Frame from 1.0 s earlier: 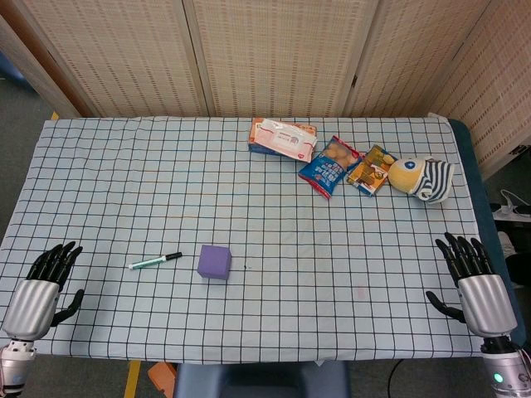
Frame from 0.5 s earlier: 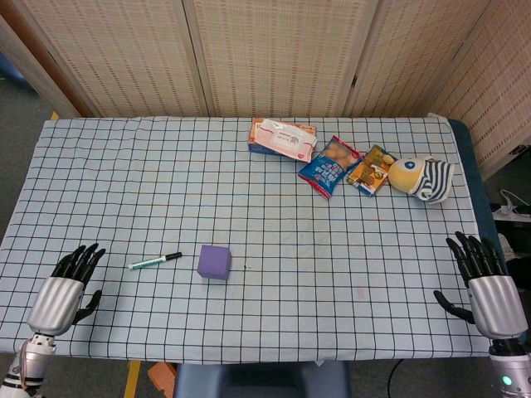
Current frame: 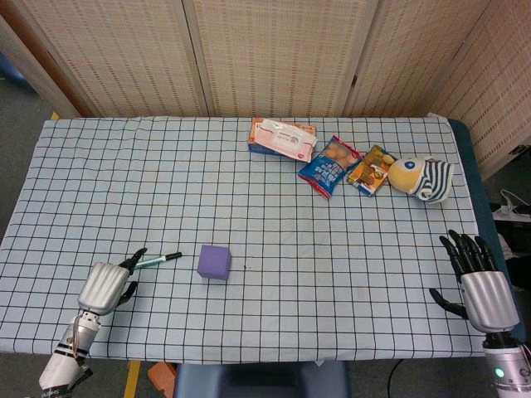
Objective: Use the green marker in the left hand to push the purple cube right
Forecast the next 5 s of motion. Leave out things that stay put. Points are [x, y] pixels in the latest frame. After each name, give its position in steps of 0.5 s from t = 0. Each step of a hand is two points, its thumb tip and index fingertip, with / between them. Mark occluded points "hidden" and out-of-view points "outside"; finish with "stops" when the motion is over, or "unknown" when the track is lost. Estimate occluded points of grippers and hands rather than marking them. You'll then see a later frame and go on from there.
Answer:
green marker with black cap: [155, 261] [155, 261] [155, 261] [155, 261] [153, 265] [150, 263] [154, 261] [172, 262] [191, 263] [210, 261] [225, 260]
purple cube: [214, 262] [214, 262] [214, 262] [214, 262] [214, 262] [214, 262] [214, 262] [218, 262] [232, 261] [250, 260] [266, 259]
left robot hand: [135, 283]/[146, 249] [146, 279]/[155, 254] [152, 273]/[159, 252] [156, 268]/[162, 253] [156, 268]/[160, 255] [153, 266]/[156, 253] [155, 265]/[160, 251] [174, 265]/[181, 253] [193, 266]/[201, 254] [211, 265]/[219, 253] [227, 264]/[235, 252]
right robot hand: [431, 289]/[441, 236] [429, 293]/[437, 240] [427, 298]/[434, 244] [427, 299]/[434, 245] [427, 300]/[433, 245] [425, 301]/[431, 246] [424, 301]/[428, 247] [425, 301]/[430, 246] [428, 300]/[433, 245] [431, 298]/[437, 243] [433, 297]/[441, 242]

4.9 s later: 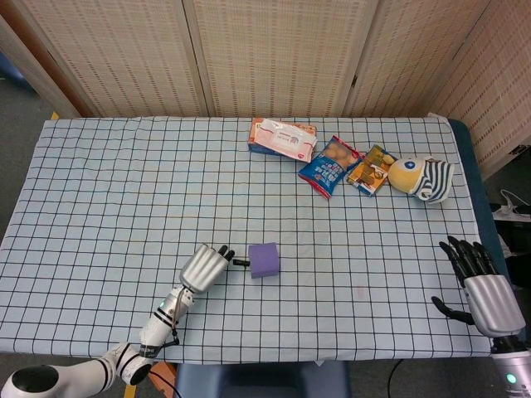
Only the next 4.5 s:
green marker with black cap: [223, 260] [236, 256] [253, 258] [269, 258] [273, 255] [234, 243] [173, 239] [162, 243] stops
purple cube: [264, 260] [276, 258] [294, 258] [309, 257] [316, 256] stops
left robot hand: [225, 265]/[233, 253] [240, 261]/[247, 248] [257, 262]/[265, 249] [273, 263]/[281, 250] [276, 260]/[285, 248] [236, 248]/[243, 234] [174, 244]/[181, 228] [162, 250]/[171, 230] [144, 267]/[156, 231] [101, 289]/[100, 245]
right robot hand: [432, 298]/[440, 242] [438, 295]/[447, 240] [441, 294]/[452, 239] [447, 293]/[459, 238] [449, 293]/[462, 238] [445, 294]/[457, 239] [441, 293]/[451, 239] [439, 293]/[449, 238] [439, 294]/[451, 239] [441, 294]/[454, 240]

